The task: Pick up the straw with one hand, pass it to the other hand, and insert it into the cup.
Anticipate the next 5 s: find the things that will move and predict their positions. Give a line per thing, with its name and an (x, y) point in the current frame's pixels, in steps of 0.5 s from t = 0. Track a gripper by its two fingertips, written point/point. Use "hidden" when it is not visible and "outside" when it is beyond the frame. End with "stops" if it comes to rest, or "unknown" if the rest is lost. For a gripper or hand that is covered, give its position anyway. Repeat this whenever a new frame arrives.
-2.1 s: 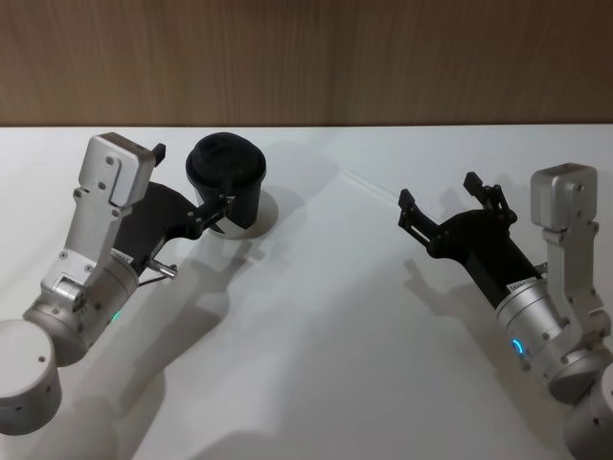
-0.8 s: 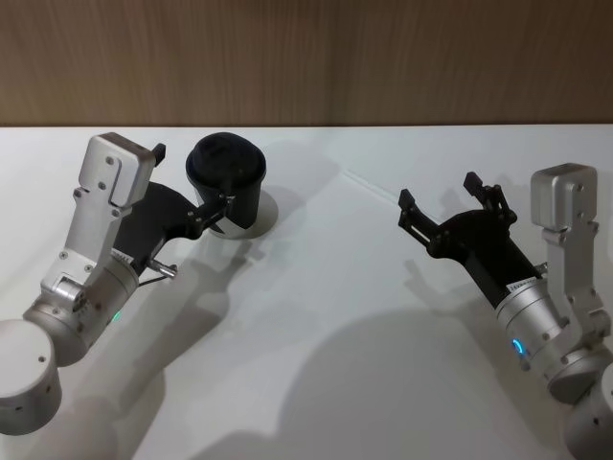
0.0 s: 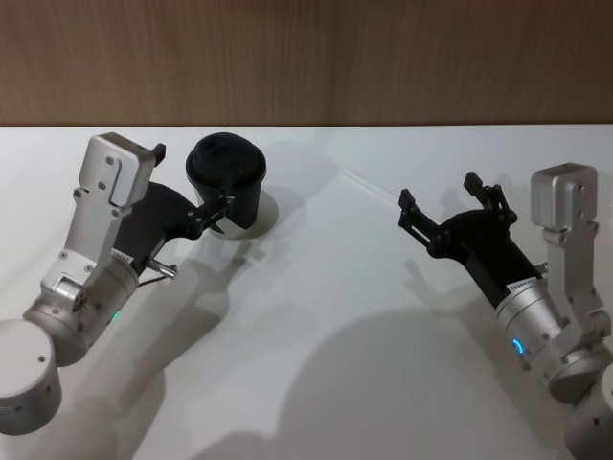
robot's right gripper: (406, 194)/(470, 176) (427, 174)/(489, 152) (435, 173)/(488, 146) (433, 195)/(479, 164) (437, 213)/(478, 178) (440, 228)/(477, 190) (440, 234)/(476, 196) (440, 234)/(476, 199) (439, 237)/(470, 205) (441, 238)/(463, 214) (443, 238)/(458, 221)

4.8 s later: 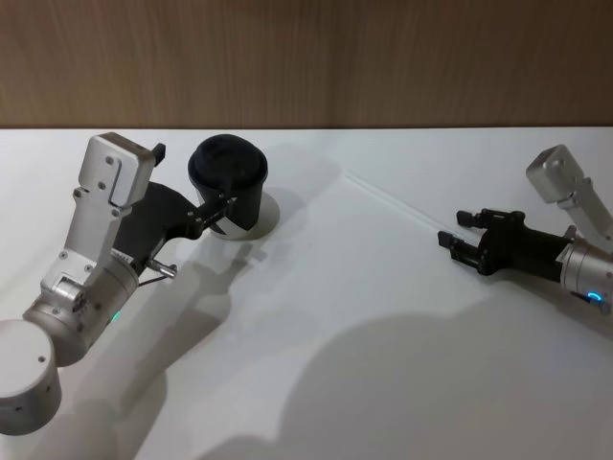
white straw: (415, 211) (416, 210) (416, 208) (425, 198) (423, 172) (426, 103) (429, 34) (408, 0) (355, 0) (314, 8) (296, 26)
robot's right gripper: (442, 238)/(459, 220) (445, 236)/(458, 221) (453, 229)/(462, 219) (459, 224)/(460, 222) (458, 197)/(460, 196) (463, 136)/(464, 135) (463, 73)/(465, 72) (439, 27)/(440, 26) (386, 20)/(387, 20) (350, 51)/(350, 51) (337, 72)/(337, 71)

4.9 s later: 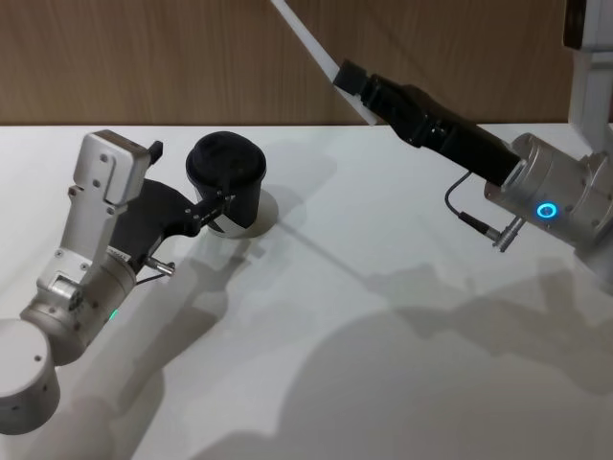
white straw: (297, 25) (293, 32) stops
robot's left gripper: (160, 145)/(224, 177) (152, 110)/(220, 142) (167, 76)/(233, 115) (195, 57)/(252, 102) (208, 43)/(255, 81) (220, 45)/(258, 72) (234, 44)/(267, 71) (247, 27)/(277, 54) (257, 12)/(284, 38) (269, 1)/(294, 27) outside/(295, 13)
robot's right gripper: (339, 69)/(339, 69) (334, 77)/(335, 76) stops

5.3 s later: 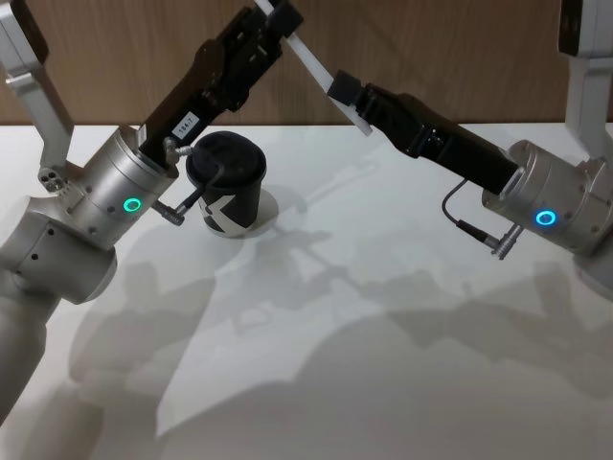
white straw: (291, 36) (292, 37) (288, 38) (280, 37) (265, 28) (250, 19) (245, 44) (242, 62) (241, 68) (234, 70) (234, 73)
robot's left gripper: outside/(292, 5) (280, 0)/(285, 5) (280, 8)/(283, 11) (278, 14)/(279, 15) (267, 1)/(269, 2) outside (247, 19)/(249, 21) (246, 56)/(248, 58) (246, 64)/(248, 66) (238, 65)/(240, 67) (237, 66)/(239, 67)

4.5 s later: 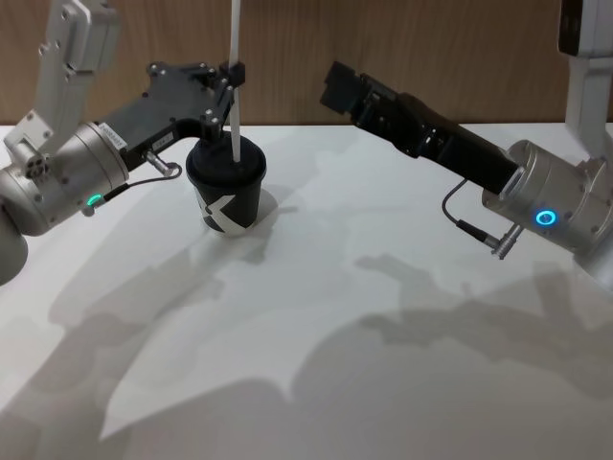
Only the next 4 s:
white straw: (234, 70) (234, 73) (235, 77) (236, 114) (244, 142) stops
robot's left gripper: (238, 65)/(240, 67) (237, 66)/(239, 67) (238, 70)/(240, 72) (235, 85)/(242, 91) (227, 80)/(257, 102) (208, 64)/(259, 101) (201, 80)/(251, 121) (210, 100)/(258, 144) (221, 113)/(269, 158)
robot's right gripper: (325, 87)/(331, 68) (325, 87)/(331, 68) (325, 87)/(331, 68) (325, 87)/(331, 68) (325, 87)/(331, 68) (325, 87)/(331, 68) (324, 97)/(336, 68) (332, 148)/(348, 97) (347, 190)/(360, 129)

